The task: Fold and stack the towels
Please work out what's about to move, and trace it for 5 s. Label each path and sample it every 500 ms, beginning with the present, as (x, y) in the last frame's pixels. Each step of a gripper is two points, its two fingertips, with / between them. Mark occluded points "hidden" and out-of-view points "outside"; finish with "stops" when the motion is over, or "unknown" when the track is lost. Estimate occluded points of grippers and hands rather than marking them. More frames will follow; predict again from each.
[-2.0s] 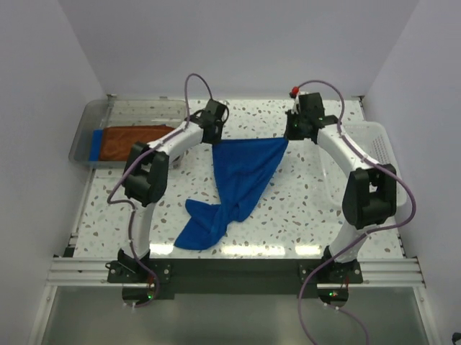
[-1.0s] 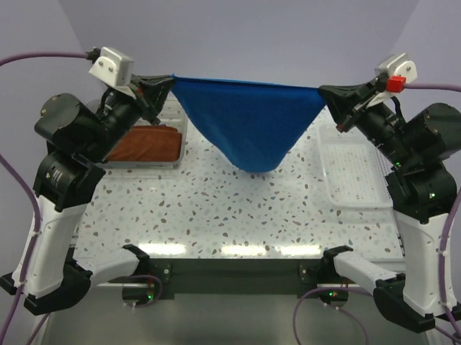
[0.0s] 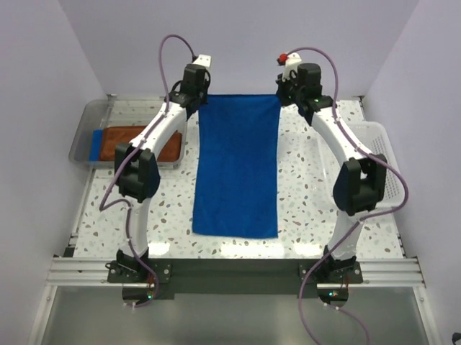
blue towel: (237, 167) (238, 161) (238, 165) (238, 173) (238, 175) (239, 176) (239, 176) stops
robot's left gripper: (199, 94)/(199, 94) (197, 95)/(197, 95) (194, 117)/(194, 117) (194, 148)/(194, 148) (193, 149)/(193, 149) (197, 187)/(197, 187) (198, 193)/(198, 193) (200, 179)/(200, 179) (200, 193)/(200, 193) (199, 190)/(199, 190) (198, 196)/(198, 196)
robot's right gripper: (278, 93)/(278, 93) (275, 97)/(275, 97) (280, 120)/(280, 120) (280, 144)/(280, 144) (281, 148)/(281, 148) (278, 186)/(278, 186) (278, 190)/(278, 190) (285, 167)/(285, 167) (283, 187)/(283, 187) stops

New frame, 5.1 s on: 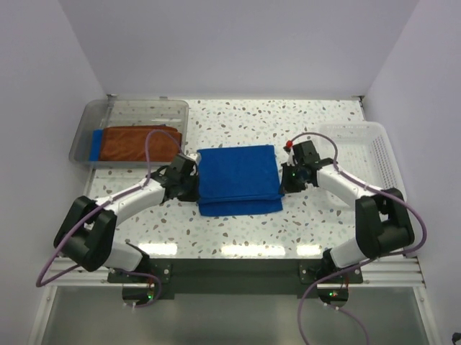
blue towel: (239, 180) (238, 182) (239, 182) (240, 185) (244, 189) (247, 192) stops
robot's left gripper: (198, 198)/(198, 198) (194, 205)/(200, 206) (185, 197)/(204, 198) (198, 211)/(204, 212) (197, 221)/(208, 221) (195, 158)/(211, 163) (204, 149)/(214, 156) (206, 152)/(215, 159) (206, 153)/(215, 160) (208, 145)/(216, 152) (206, 153)/(213, 159)
robot's right gripper: (281, 192)/(281, 192) (280, 197)/(283, 197) (276, 191)/(283, 190) (275, 205)/(280, 204) (284, 217)/(290, 217) (277, 159)/(286, 157) (279, 153)/(286, 149) (277, 159)/(283, 155) (280, 159)/(282, 158) stops

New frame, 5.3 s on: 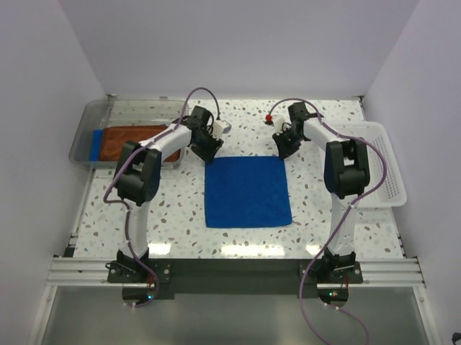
blue towel: (247, 192) (247, 192) (245, 190) (244, 186) (243, 177) (244, 185) (244, 193) stops
robot's left gripper: (206, 156)/(212, 162) (205, 158)/(210, 162) (209, 158)/(210, 158) (208, 153)/(208, 153) (203, 145)/(203, 145) (205, 169)/(205, 169) (203, 186)/(203, 186) (203, 187)/(203, 187) (203, 200)/(203, 200) (201, 203)/(207, 205) (203, 191)/(215, 194)
robot's right gripper: (281, 159)/(281, 159) (281, 159)/(281, 159) (281, 159)/(281, 159) (282, 152)/(282, 152) (283, 145)/(283, 145) (288, 162)/(288, 162) (287, 183)/(287, 183) (288, 182)/(288, 182) (287, 193)/(287, 193) (284, 201)/(288, 201) (278, 188)/(282, 188)

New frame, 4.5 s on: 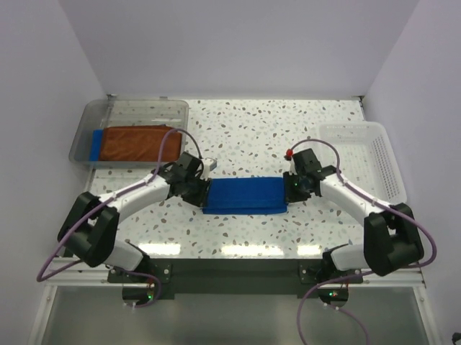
blue towel: (245, 196) (245, 196) (246, 195) (249, 194) (249, 194) (249, 194) (252, 194) (250, 194) (248, 194) (246, 194) (222, 171)
robot's left gripper: (201, 202)/(207, 205) (204, 191)/(215, 194) (207, 212)/(212, 212) (202, 200)/(221, 199) (155, 181)/(176, 174) (149, 186)/(172, 180) (154, 186)/(176, 180) (186, 193)/(205, 185) (202, 200)/(219, 189) (212, 194)/(212, 194) (203, 150)/(203, 150)
robot's right gripper: (284, 201)/(288, 201) (277, 189)/(281, 189) (278, 208)/(280, 209) (280, 188)/(288, 188) (214, 201)/(229, 190) (204, 213)/(214, 204) (213, 207)/(213, 207) (214, 201)/(214, 201) (213, 203)/(213, 203) (211, 205)/(214, 203) (219, 199)/(240, 185)

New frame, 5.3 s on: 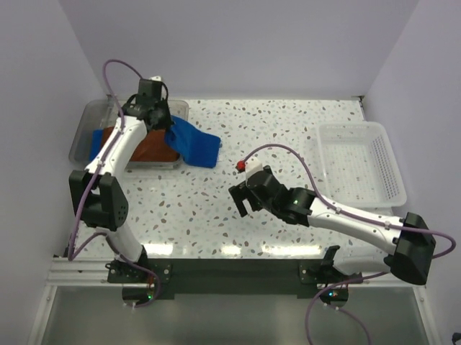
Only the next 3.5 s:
blue towel: (192, 142) (171, 135) (152, 136) (146, 139) stops
robot's left gripper: (169, 125)/(170, 125) (141, 118)/(141, 118) (118, 121)/(118, 121) (100, 128)/(124, 129) (100, 123)/(127, 117) (92, 150)/(124, 143) (97, 174)/(128, 166) (102, 176)/(132, 169)
robot's right gripper: (237, 202)/(258, 188) (244, 208)/(265, 192) (243, 207)/(262, 191) (247, 206)/(267, 190) (281, 179)/(308, 174) (327, 174)/(358, 178) (342, 185)/(372, 189) (345, 184)/(376, 188)

